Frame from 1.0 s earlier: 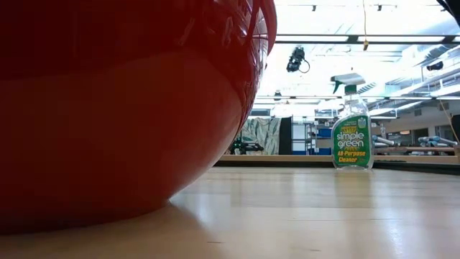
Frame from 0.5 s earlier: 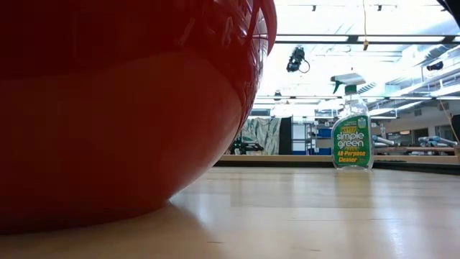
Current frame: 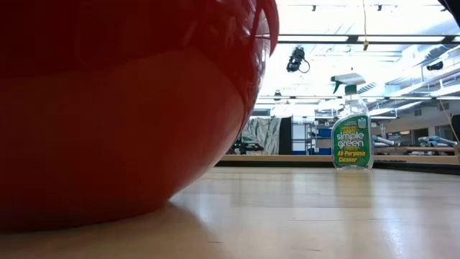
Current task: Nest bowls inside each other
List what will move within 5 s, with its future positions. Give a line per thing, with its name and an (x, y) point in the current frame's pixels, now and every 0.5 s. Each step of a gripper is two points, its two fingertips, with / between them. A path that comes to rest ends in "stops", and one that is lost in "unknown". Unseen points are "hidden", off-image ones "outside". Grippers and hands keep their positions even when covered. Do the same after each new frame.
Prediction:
large red bowl: (121, 101) (128, 101) (133, 100) stops
robot's left gripper: outside outside outside outside outside outside outside (134, 28)/(132, 16) (119, 45)/(118, 32) (118, 51)/(118, 38) (116, 59)/(117, 47)
robot's right gripper: (162, 96)/(165, 99) (170, 102)/(177, 110) (166, 92)/(183, 111) (187, 45)/(199, 63) (234, 53)/(242, 65) (259, 47)/(265, 57) (287, 44)/(292, 54) (314, 42)/(318, 52) (326, 45)/(329, 55) (336, 58)/(339, 68) (355, 52)/(356, 61)

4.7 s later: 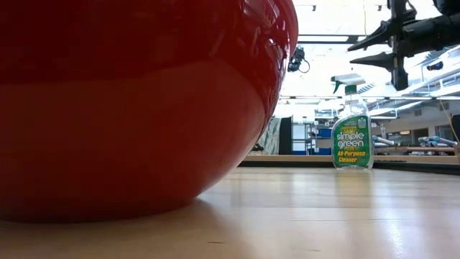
robot's left gripper: (118, 56)/(118, 43) (117, 62)/(118, 50) (116, 69)/(119, 58) (116, 68)/(119, 57) (115, 71)/(118, 61) (107, 91)/(112, 83) (106, 92)/(110, 88) stops
robot's right gripper: (345, 53)/(347, 64) (360, 58)/(361, 66) (350, 68)/(350, 74) (348, 82)/(348, 88) (348, 82)/(348, 88) (348, 84)/(349, 89) (349, 94)/(350, 96) stops

